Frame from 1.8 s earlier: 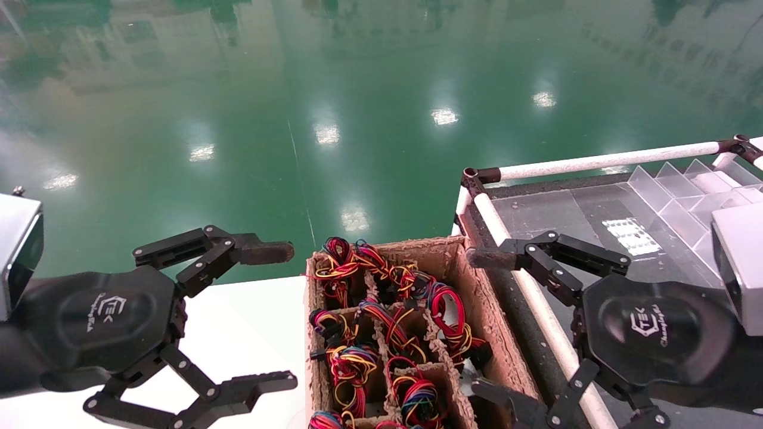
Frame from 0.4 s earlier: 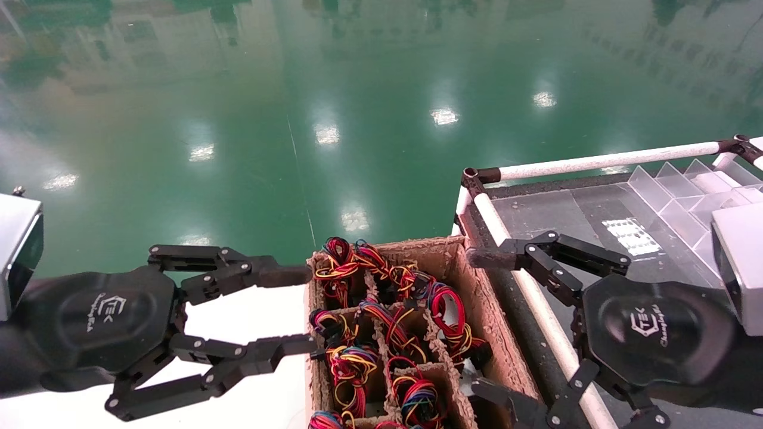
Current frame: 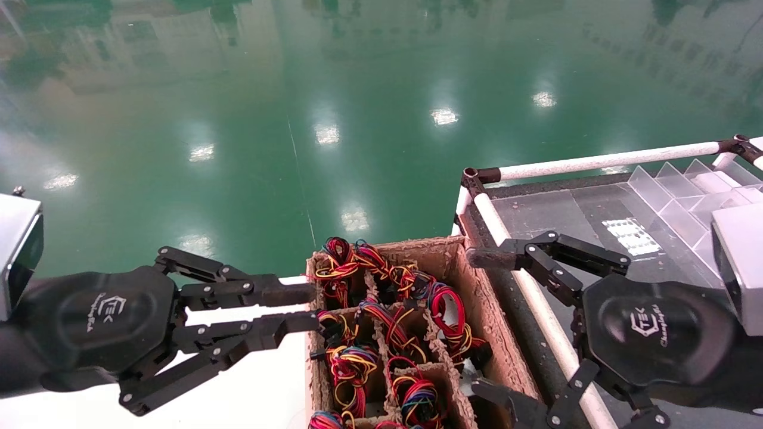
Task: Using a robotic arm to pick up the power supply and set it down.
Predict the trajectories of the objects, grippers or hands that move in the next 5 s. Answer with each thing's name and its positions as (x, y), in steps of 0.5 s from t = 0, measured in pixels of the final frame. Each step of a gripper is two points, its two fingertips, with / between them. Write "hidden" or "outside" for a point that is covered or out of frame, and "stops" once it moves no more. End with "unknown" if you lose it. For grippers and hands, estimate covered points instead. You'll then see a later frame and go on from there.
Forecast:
grey power supply with coloured cables: (458, 355) (458, 355) (458, 355) (458, 355) (458, 355) (458, 355) (458, 355) (458, 355) (458, 354) (461, 337) (476, 273)
robot's left gripper: (314, 332)/(313, 285) (317, 313)/(316, 302) (317, 313)/(316, 302) (314, 331)/(314, 286) (303, 362)/(303, 263) (293, 378)/(294, 252) stops
robot's right gripper: (460, 388)/(467, 282) (460, 388)/(467, 282) (460, 386)/(467, 282) (447, 347)/(462, 269) (440, 336)/(455, 280) (446, 344)/(458, 294) (441, 341)/(453, 297) (445, 329)/(452, 302) (447, 313)/(450, 305) (449, 283)/(450, 281) (470, 185)/(471, 183)

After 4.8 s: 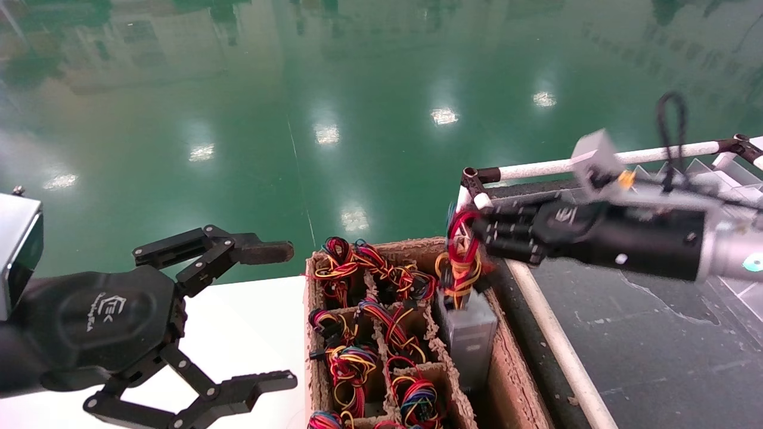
grey power supply with coloured cables: (465, 312) (492, 213) (519, 135) (545, 144) (570, 153) (569, 161) (549, 170) (529, 179) (521, 182) stops
robot's right gripper: (458, 235)/(459, 233) (498, 93)/(500, 91) (533, 45)/(535, 44) (554, 74)/(556, 73) (582, 69)/(584, 68) (575, 78)/(577, 78) (531, 89)/(533, 88) (519, 100)/(521, 99) (523, 104)/(525, 102) (526, 118)/(536, 112) (542, 97)/(569, 81)

